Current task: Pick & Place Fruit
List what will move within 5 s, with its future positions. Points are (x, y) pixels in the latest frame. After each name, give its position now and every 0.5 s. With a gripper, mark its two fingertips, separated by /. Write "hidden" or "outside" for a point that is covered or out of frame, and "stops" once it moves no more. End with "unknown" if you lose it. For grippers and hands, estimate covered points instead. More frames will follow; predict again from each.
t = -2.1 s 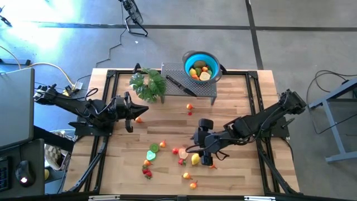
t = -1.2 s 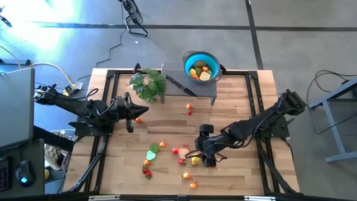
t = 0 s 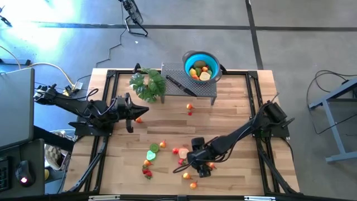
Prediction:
yellow toy pear: hidden hidden hidden hidden hidden hidden hidden hidden (185, 122) (185, 109) (187, 88)
robot's right gripper: (195, 167)/(193, 155) (196, 165)/(194, 153) (195, 165)/(192, 153) (196, 165)/(193, 153) (195, 166)/(192, 154) (195, 164)/(193, 155) (195, 164)/(193, 156) (192, 159)/(190, 151) (184, 135)/(186, 126) (182, 112)/(186, 104) (183, 89)/(189, 83)

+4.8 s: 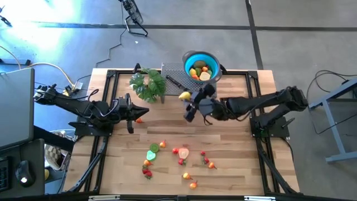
yellow toy pear: (185, 96) (191, 75) (198, 62) (200, 64) (203, 67) (204, 71) stops
robot's right gripper: (182, 99)/(188, 91) (187, 76)/(193, 70) (193, 63)/(200, 59) (196, 65)/(203, 62) (197, 65)/(205, 60) (194, 67)/(201, 62) (197, 63)/(202, 59) (192, 81)/(194, 78) (191, 107)/(191, 104) (189, 131)/(190, 129) (208, 148)/(208, 147)

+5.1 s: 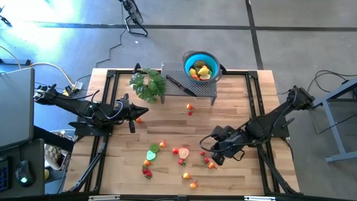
robot's right gripper: (211, 149)/(212, 149) (214, 158)/(217, 153) (213, 169)/(216, 159) (213, 171)/(216, 162) (211, 169)/(213, 159) (211, 169)/(213, 160) (211, 169)/(212, 161) (210, 168)/(211, 163) (212, 170)/(213, 165) (211, 171)/(212, 167) (208, 170)/(209, 166)

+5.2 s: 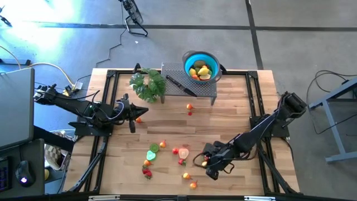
small orange-red toy fruit: (205, 164) (197, 146) (190, 127) (187, 103) (187, 82) (196, 69) (203, 61) (207, 60) (209, 61) stops
robot's left gripper: (149, 109)/(149, 109) (149, 110)/(149, 110) (149, 110)/(149, 110) (148, 109)/(148, 109) (147, 105)/(147, 105) (145, 101)/(145, 101) stops
robot's right gripper: (204, 167)/(205, 163) (194, 152)/(196, 148) (187, 129)/(189, 126) (183, 104)/(186, 100) (183, 81)/(185, 78) (191, 64)/(194, 61) (203, 63)/(207, 60) (207, 62)/(210, 59) (206, 62)/(210, 58) (206, 61)/(211, 57) (206, 65)/(209, 60)

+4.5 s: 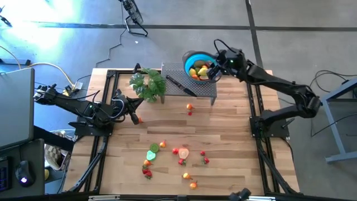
robot's left gripper: (144, 99)/(144, 99) (144, 99)/(144, 99) (144, 99)/(144, 99) (144, 99)/(144, 99) (147, 106)/(147, 106) stops
robot's right gripper: (206, 61)/(211, 57) (206, 65)/(209, 60) (198, 84)/(200, 79) (196, 100)/(198, 95) (191, 117)/(192, 111) (186, 139)/(186, 134) (187, 144)/(187, 137) (181, 144)/(181, 137) (180, 161)/(180, 155) (200, 162)/(201, 156) (208, 162)/(209, 156)

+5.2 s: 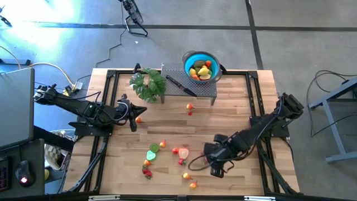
red toy strawberry: (206, 161) (206, 161) (206, 161) hidden hidden hidden hidden hidden (186, 152) (180, 128) (181, 98)
robot's right gripper: (211, 163)/(212, 157) (208, 157)/(209, 151) (207, 161)/(209, 149) (207, 165)/(208, 155) (204, 167)/(206, 157) (206, 167)/(207, 158) (205, 167)/(207, 160) (203, 173)/(204, 167) (186, 162)/(188, 157) (177, 131)/(180, 127) (174, 102)/(177, 99)

